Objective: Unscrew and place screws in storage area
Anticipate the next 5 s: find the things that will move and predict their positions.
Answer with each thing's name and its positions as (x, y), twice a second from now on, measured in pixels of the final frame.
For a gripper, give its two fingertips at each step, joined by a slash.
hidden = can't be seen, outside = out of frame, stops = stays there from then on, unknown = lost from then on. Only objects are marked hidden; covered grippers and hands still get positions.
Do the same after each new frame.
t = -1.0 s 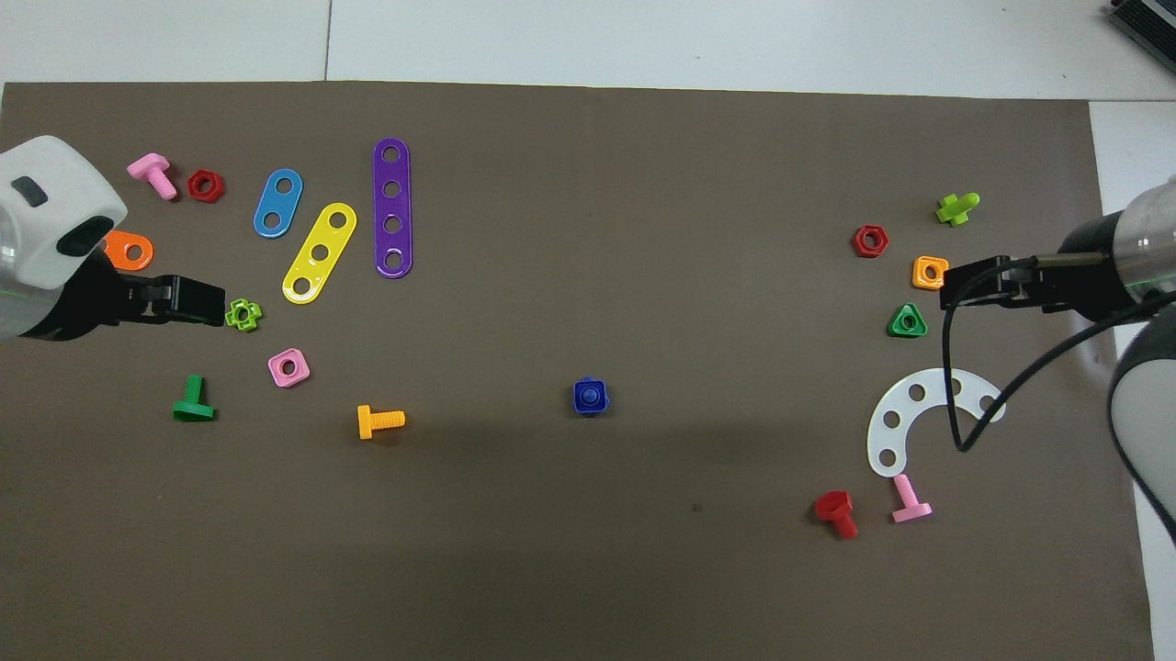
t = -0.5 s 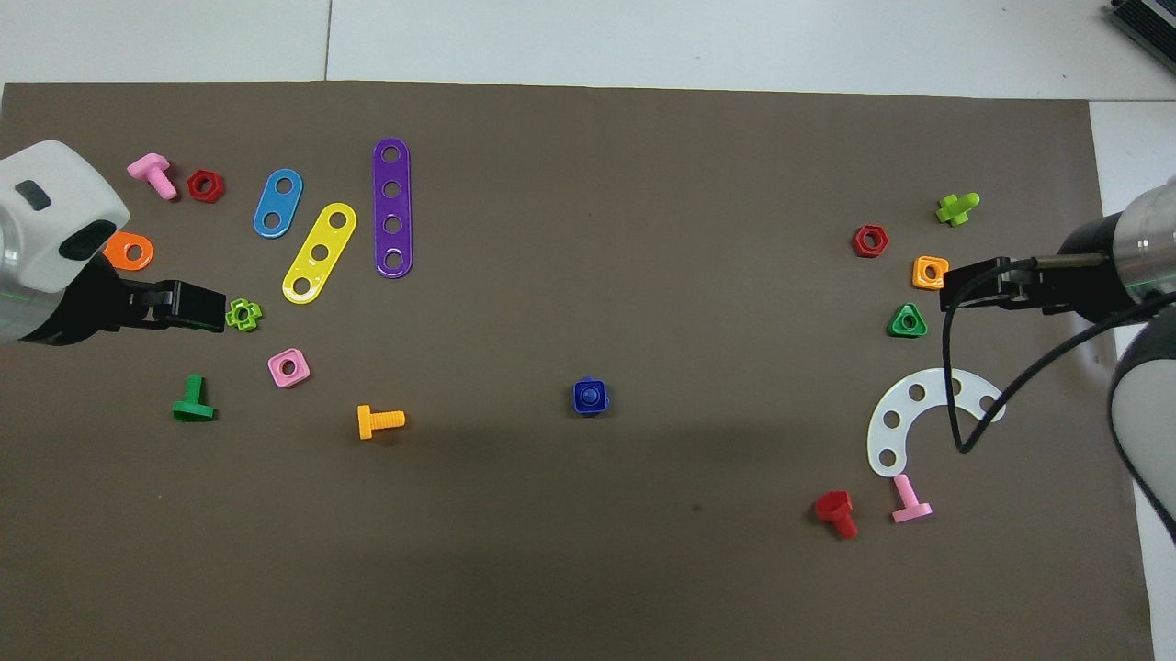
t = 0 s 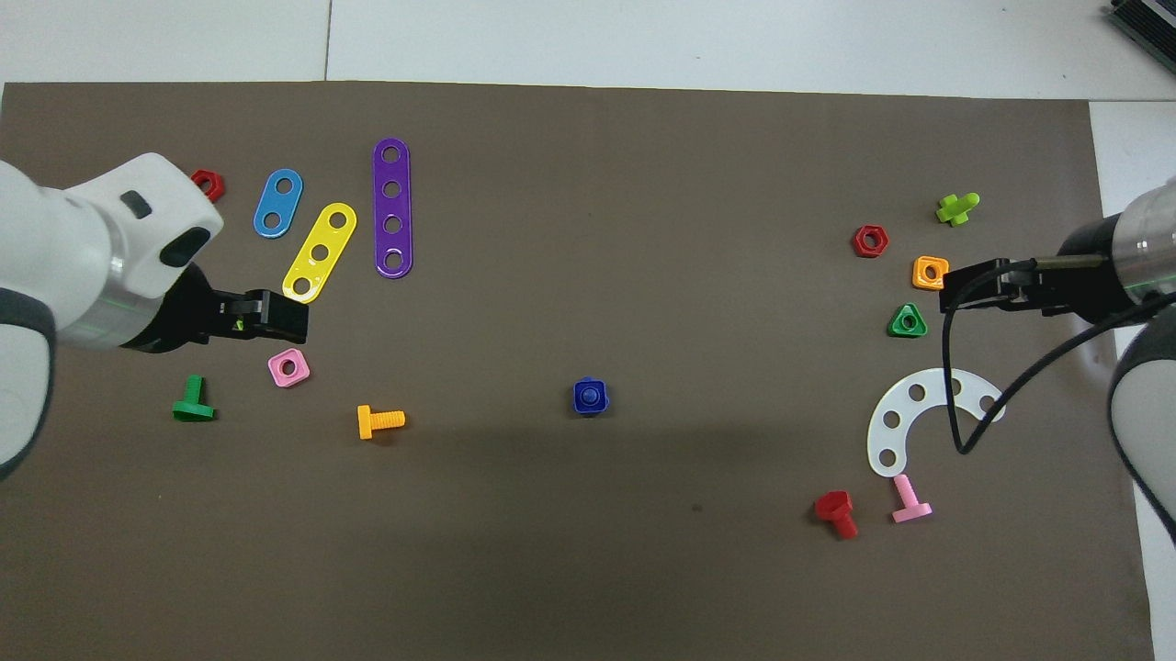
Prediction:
blue square nut: (590, 397) (590, 397) (590, 397) hidden hidden hidden hidden hidden (401, 301) (378, 318) (384, 321)
robot's left gripper: (296, 328)/(206, 330) (490, 320)/(411, 328) (600, 337)/(531, 339) (624, 383)/(564, 372) (619, 394)/(570, 381) (618, 397)/(574, 384) (610, 395)/(580, 387) (605, 378)/(571, 371) (455, 296)/(420, 299) (389, 309)/(357, 314) (387, 306)/(324, 317)
robot's right gripper: (1042, 304)/(947, 301) (1041, 304)/(947, 302) (1041, 304)/(946, 302) (1041, 305)/(946, 303) (1041, 305)/(946, 303) (1041, 305)/(946, 303) (1040, 306)/(946, 304) (1038, 307)/(943, 305) (944, 318)/(854, 317) (752, 363)/(673, 369) (626, 375)/(572, 380)

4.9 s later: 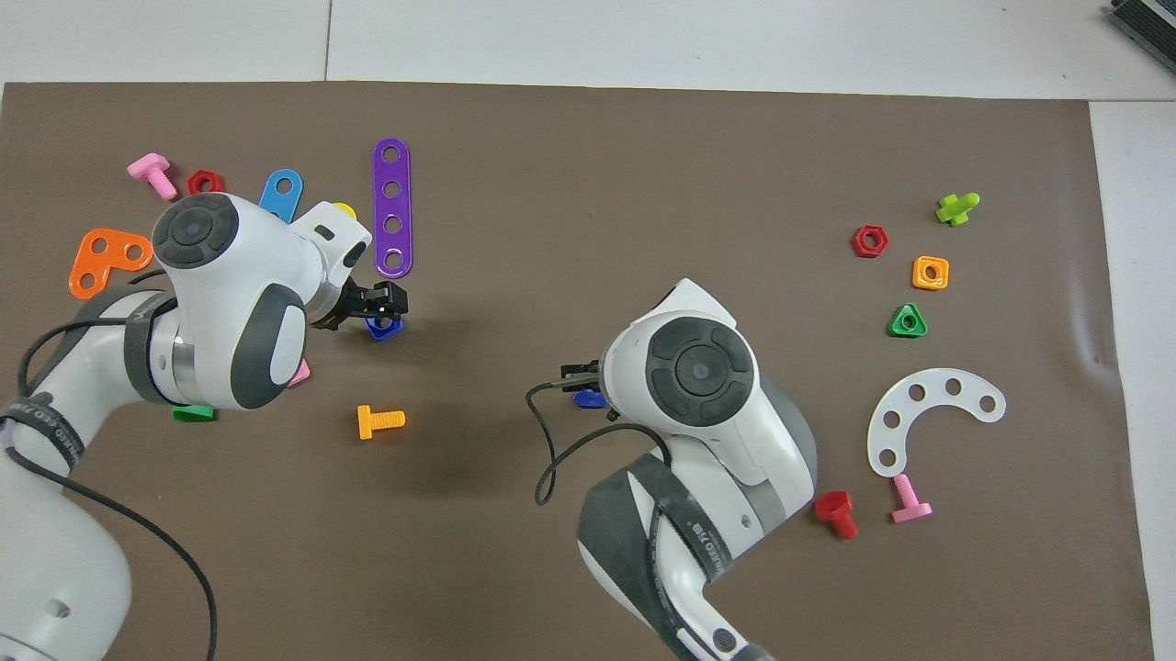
blue triangular-head screw: (590, 393) hidden hidden hidden (709, 336) (810, 330) (838, 338) (848, 343) stops
robot's left gripper: (392, 309)/(335, 318) (294, 306)/(222, 320) (169, 322)/(90, 332) (124, 351)/(38, 363) (79, 388)/outside (63, 333)/outside (104, 325)/(9, 304) (121, 349)/(25, 334) (67, 332)/outside (96, 311)/outside (108, 314)/(7, 306)
robot's right gripper: (644, 372)/(583, 377) (614, 384)/(568, 390) (610, 389)/(575, 394) (606, 382)/(592, 383) (726, 332)/(712, 330) (833, 327)/(820, 326) (857, 336)/(843, 335) (879, 337)/(842, 334) (928, 309)/(856, 303) (1003, 317)/(915, 308) (1054, 308)/(956, 297)

